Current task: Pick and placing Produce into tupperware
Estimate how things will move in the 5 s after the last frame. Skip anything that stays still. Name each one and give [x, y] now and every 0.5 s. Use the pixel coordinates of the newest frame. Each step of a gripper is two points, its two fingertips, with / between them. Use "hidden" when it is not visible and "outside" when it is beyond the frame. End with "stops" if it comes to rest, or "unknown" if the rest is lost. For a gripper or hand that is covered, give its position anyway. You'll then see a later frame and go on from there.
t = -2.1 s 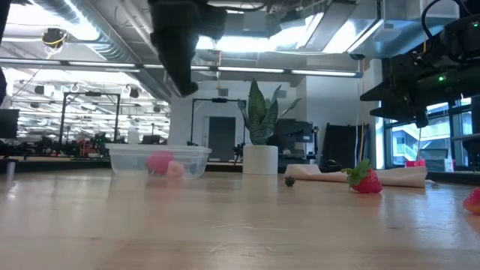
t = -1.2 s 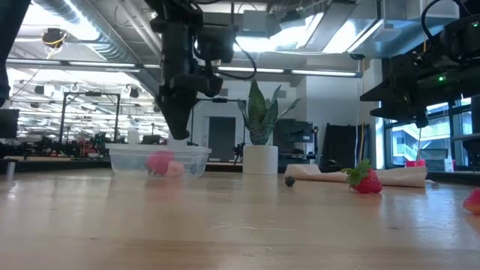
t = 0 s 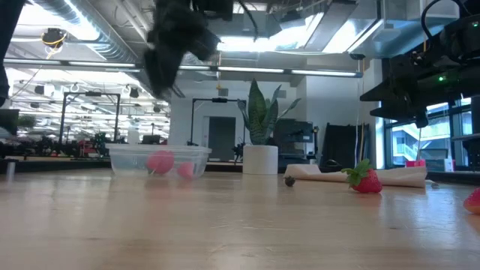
round red fruit: hidden hidden hidden hidden hidden hidden hidden hidden hidden [140, 107] [158, 125]
robot's left gripper: [158, 99]/[166, 89] [79, 69]/[104, 70] outside/[23, 79] outside outside outside outside outside outside [161, 100]/[176, 94] [190, 91]/[200, 88]

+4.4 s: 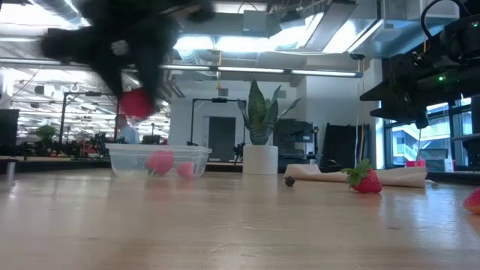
round red fruit: [137, 103] [155, 121] [173, 139] [191, 157] [183, 160] [176, 163] [172, 165] stops
robot's left gripper: [125, 119]/[144, 115] [190, 85]/[200, 81] [186, 126]/[196, 126] [180, 143]/[193, 145] [177, 118]/[185, 118] [159, 51]/[167, 34] [180, 48]/[177, 8] outside outside outside outside

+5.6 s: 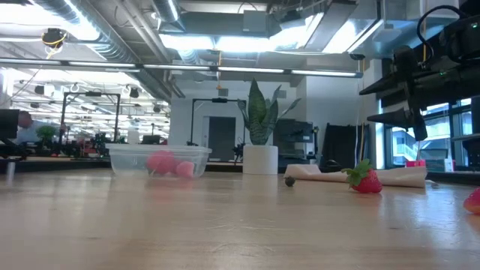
yellow lemon: hidden hidden hidden hidden hidden hidden [158, 31] [186, 61] [179, 118] [150, 136] [143, 158]
robot's left gripper: outside outside outside outside outside outside [193, 23]/[201, 14] [193, 55]/[206, 53] [176, 129]/[189, 128] [141, 145]/[153, 149] [139, 146]/[153, 150]

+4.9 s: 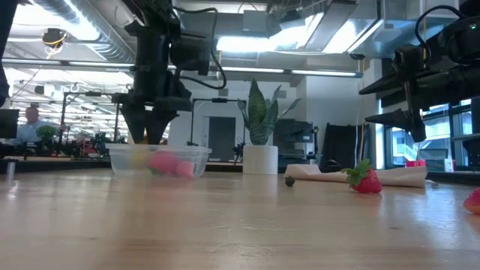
yellow lemon: [143, 157] [144, 161] [136, 162] [131, 162] stops
robot's left gripper: [139, 146]/[152, 150] [159, 127]/[171, 131] [193, 22]/[203, 14] [166, 41]/[175, 32] [151, 64]/[156, 53] [151, 59]/[153, 48] stops
robot's right gripper: [357, 94]/[363, 119] [356, 84]/[359, 109] [362, 34]/[362, 57] [322, 70]/[328, 88] [277, 113]/[291, 124] [278, 153]/[297, 159] [278, 179]/[299, 180] [274, 178]/[296, 179] [275, 178]/[296, 180] [277, 186]/[298, 187] [287, 188]/[297, 188]

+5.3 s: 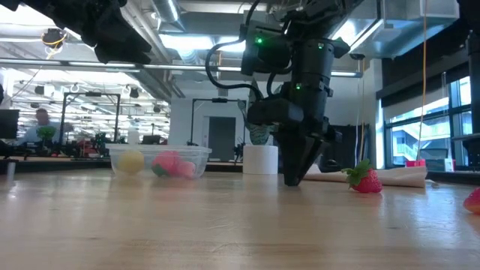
dark blueberry: [291, 181] [245, 132] [195, 47] [168, 79] [155, 127] [149, 149] [156, 161] [163, 173] stops
robot's left gripper: [150, 61]/[150, 50] [150, 56]/[148, 42] outside outside outside outside outside outside outside outside [123, 1]/outside
robot's right gripper: [290, 188]/[294, 188] [239, 135]/[242, 137] [190, 49]/[192, 52] [158, 86]/[160, 89] [157, 128]/[160, 130] [150, 146]/[153, 147] [149, 149]/[155, 152] [154, 141]/[166, 146] [236, 42]/[235, 55] [313, 42]/[301, 58] [369, 108]/[355, 119]

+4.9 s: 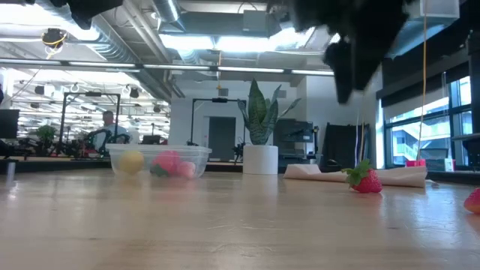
leafy red strawberry: [365, 179] [365, 179] [365, 179] [365, 179] [357, 175] [275, 103] hidden [196, 61] [184, 121] [173, 130] [161, 124]
robot's right gripper: [360, 89]/[343, 105] [375, 167]/[366, 169] [366, 188]/[358, 183] [365, 192]/[362, 190] [361, 191]/[360, 189] [240, 64]/[244, 74] outside [186, 69]/[191, 74] [177, 136]/[183, 139] [174, 136]/[180, 139] [153, 140]/[161, 143]

